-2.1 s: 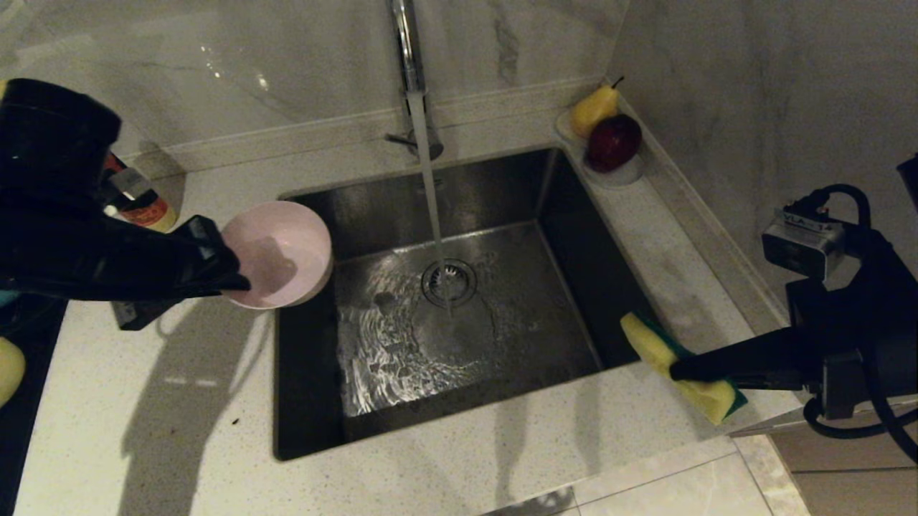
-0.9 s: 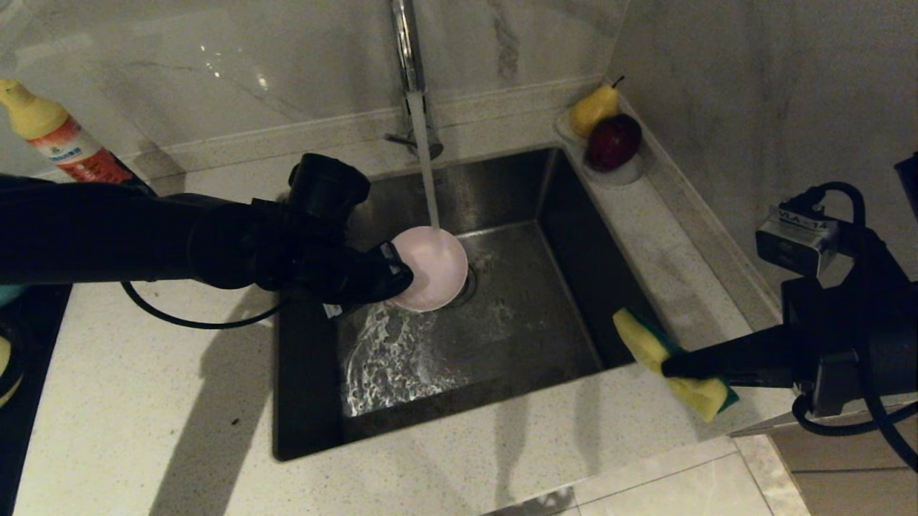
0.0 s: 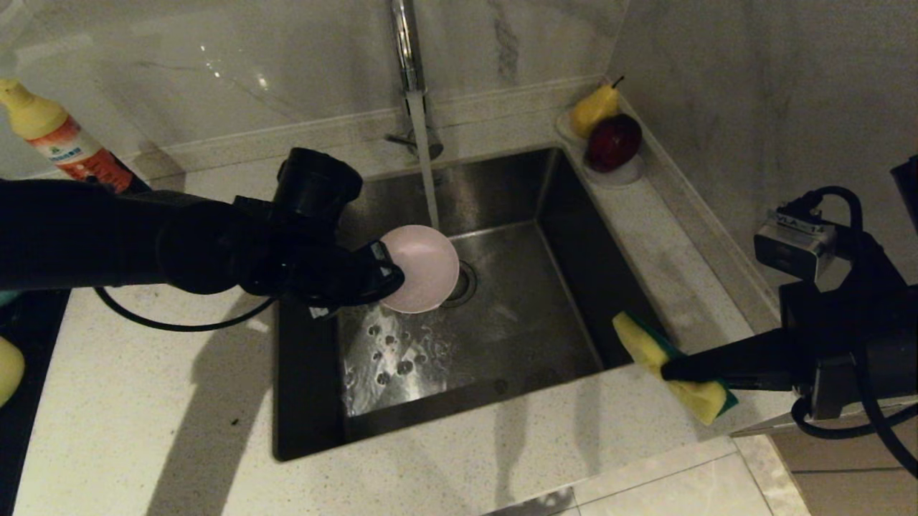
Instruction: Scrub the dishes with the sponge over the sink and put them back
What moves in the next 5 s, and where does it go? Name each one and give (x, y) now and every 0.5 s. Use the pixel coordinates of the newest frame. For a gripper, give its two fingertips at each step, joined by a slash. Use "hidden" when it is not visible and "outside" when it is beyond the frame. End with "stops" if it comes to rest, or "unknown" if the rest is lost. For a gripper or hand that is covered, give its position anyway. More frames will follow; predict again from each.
pink bowl: (416, 269) (346, 228) (290, 155) (242, 91) (274, 168) (306, 245) (330, 325) (346, 353) (372, 345) (387, 354) (394, 350)
yellow and green sponge: (674, 367) (673, 379) (671, 381) (669, 383) (682, 387) (694, 391) (623, 429) (491, 439) (413, 414) (404, 391) (406, 384)
robot's left gripper: (380, 289)/(380, 289) (305, 243)/(306, 242) (245, 173)/(246, 172) (197, 103)/(198, 103) (183, 98)/(185, 97) (269, 224)/(270, 223) (295, 352)/(296, 352) (307, 349)/(308, 349) (342, 345)/(343, 345) (352, 352)/(353, 352) (351, 345)/(352, 345)
robot's right gripper: (663, 385)/(664, 386) (662, 397)/(663, 398) (663, 395)/(664, 396) (659, 399)/(659, 399) (659, 396)/(660, 396) (688, 391)/(688, 392) (637, 468)/(637, 468) (461, 481)/(463, 481) (387, 448)/(389, 448) (384, 419)/(386, 419) (391, 403)/(393, 404)

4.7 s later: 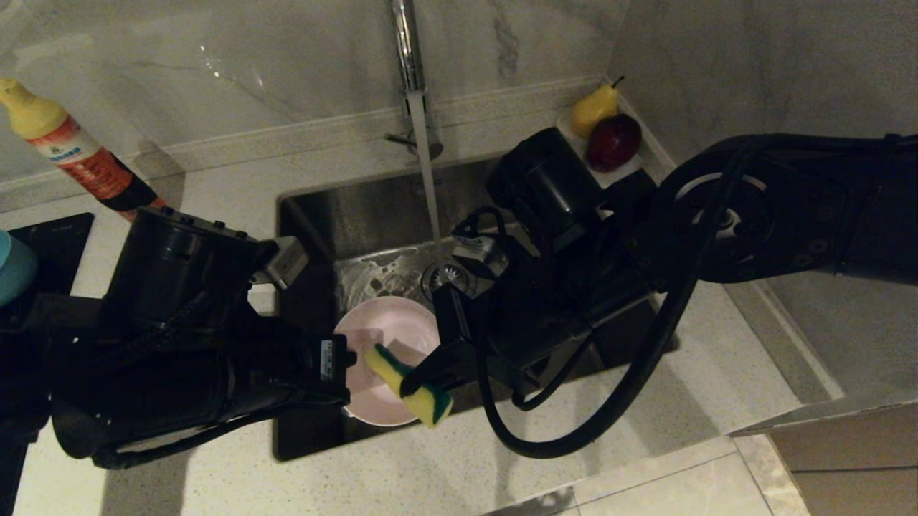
yellow and green sponge: (409, 384) (405, 384) (397, 385) (398, 377) (410, 366) (405, 376) (396, 367) (408, 351) (417, 352) (409, 378) (396, 376)
robot's left gripper: (348, 358)/(349, 358) (356, 339)/(357, 339) (348, 341)/(350, 341) (346, 347)/(347, 347) (346, 345)/(348, 345) (342, 339)/(343, 340) (340, 349)/(342, 350) (333, 350)/(334, 350) stops
robot's right gripper: (391, 411)/(393, 411) (388, 408)/(390, 408) (380, 413)/(382, 413) (383, 399)/(385, 399) (396, 387)/(397, 388) (388, 400)/(390, 401) (371, 395)/(372, 396) (400, 366)/(402, 367) (408, 371)/(409, 371) (396, 404)/(398, 404) (376, 413)/(377, 413)

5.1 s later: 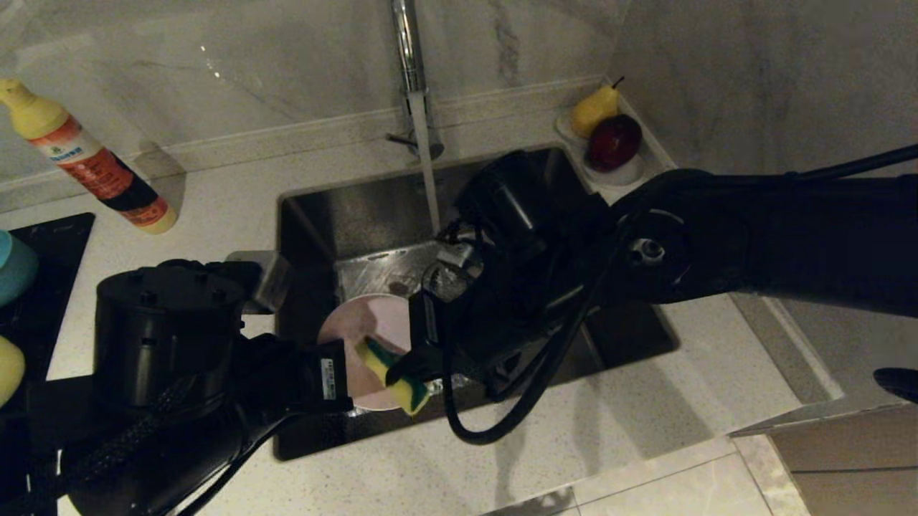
pink bowl: (376, 353) (376, 360) (376, 350) (377, 338) (375, 343) (373, 349) (372, 355) (373, 359) (378, 341) (399, 300) (423, 276)
yellow and green sponge: (393, 376) (415, 338) (420, 355) (403, 385) (406, 368) (412, 347) (419, 324) (439, 285) (532, 225) (637, 221) (680, 231)
robot's left gripper: (334, 345)/(335, 345) (331, 353)/(332, 353) (332, 343)/(333, 343) (336, 331)/(337, 331) (335, 346)/(336, 347) (329, 352)/(330, 352) (327, 353)/(328, 353) (328, 356)/(329, 356) (333, 346)/(334, 346) (357, 304)/(358, 304) (394, 290)/(395, 290)
robot's right gripper: (377, 397)/(379, 397) (406, 353)/(408, 354) (414, 375)/(416, 375) (392, 409)/(394, 410) (371, 419)/(373, 419) (382, 371)/(384, 372) (406, 341)/(408, 342) (420, 305)/(421, 306) (504, 232)/(505, 233) (636, 236)/(637, 238) (666, 244)/(667, 246)

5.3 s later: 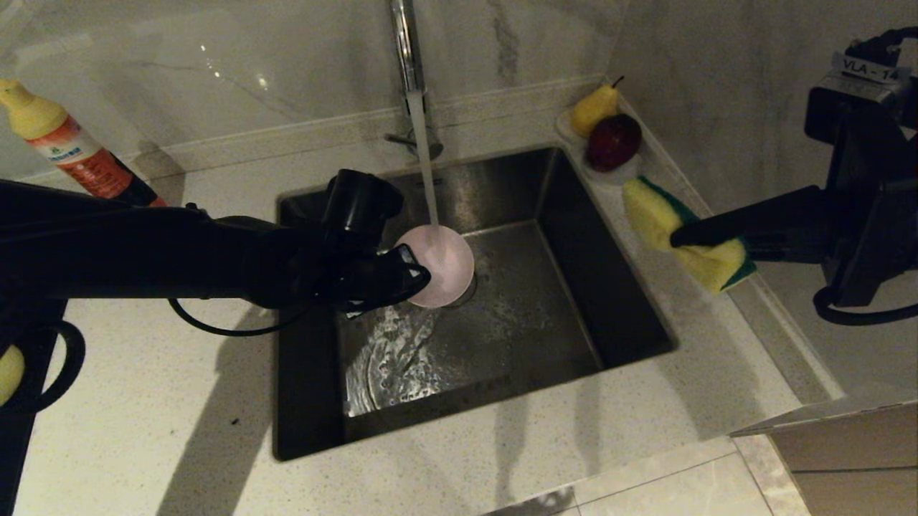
pink bowl: (433, 267) (429, 276) (430, 281) (425, 292) (394, 260) (365, 217) (338, 174) (317, 138) (316, 142) (310, 148) (263, 176)
yellow and green sponge: (688, 235) (686, 251) (686, 253) (679, 260) (687, 266) (685, 279) (678, 297) (671, 314) (667, 319) (666, 325) (668, 333)
robot's left gripper: (399, 286)/(400, 285) (396, 297)/(397, 297) (397, 304)/(398, 303) (390, 315)/(391, 315) (362, 290)/(363, 290) (314, 230)/(315, 230) (285, 181)/(286, 181) (271, 145)/(272, 145) (268, 145)/(269, 145) (260, 144)/(261, 145) (259, 184)/(260, 184)
robot's right gripper: (670, 252)/(670, 253) (669, 268)/(670, 270) (669, 270)/(669, 272) (662, 277)/(663, 278) (667, 284)/(668, 285) (676, 291)/(676, 292) (663, 316)/(664, 317) (657, 332)/(658, 333) (654, 335)/(654, 336) (654, 341)/(655, 342) (651, 349)/(652, 350)

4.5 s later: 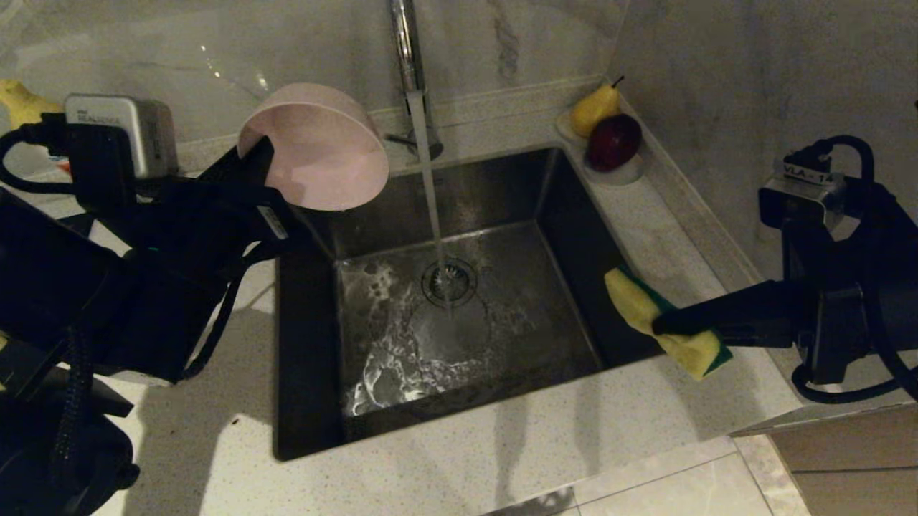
pink bowl: (313, 146) (266, 174) (215, 207) (151, 266) (134, 276) (141, 286) (137, 294) stops
yellow and green sponge: (666, 324) (668, 332) (670, 341) (665, 347) (649, 344) (644, 345) (645, 345) (646, 346) (650, 348) (658, 350) (666, 352)
robot's left gripper: (263, 145)/(264, 146) (259, 182)/(260, 182) (174, 250)/(175, 249) (104, 310)/(105, 309) (103, 318)/(103, 317) (111, 329)/(112, 328) (103, 342)/(117, 327) (60, 325)/(105, 274) (17, 202)/(21, 200) (97, 135)/(99, 135) outside
robot's right gripper: (654, 340)/(654, 341) (652, 351)/(653, 352) (659, 356)/(660, 357) (655, 364)/(655, 365) (637, 358)/(638, 359) (634, 362)/(635, 363) (634, 362)/(635, 363) (636, 362)/(637, 363) (641, 362)/(642, 364) (646, 372)/(647, 373) (654, 369)/(654, 370)

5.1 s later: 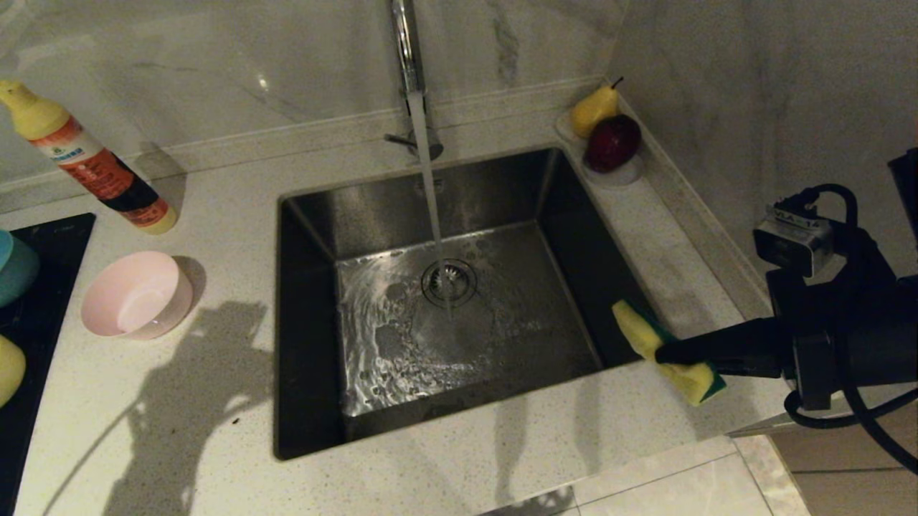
yellow and green sponge: (668, 353) (674, 345) (679, 335) (693, 334) (710, 342) (727, 353) (739, 353) (730, 342) (718, 329) (709, 316) (700, 303)
robot's right gripper: (657, 368)/(657, 369) (662, 361)/(662, 362) (666, 352)/(666, 353) (681, 343)/(681, 343) (706, 361)/(707, 361) (726, 370)/(727, 369) (728, 365)/(730, 364) (726, 358)/(728, 357) (700, 335)/(701, 334) (690, 324)/(691, 324) (686, 313)/(687, 313)

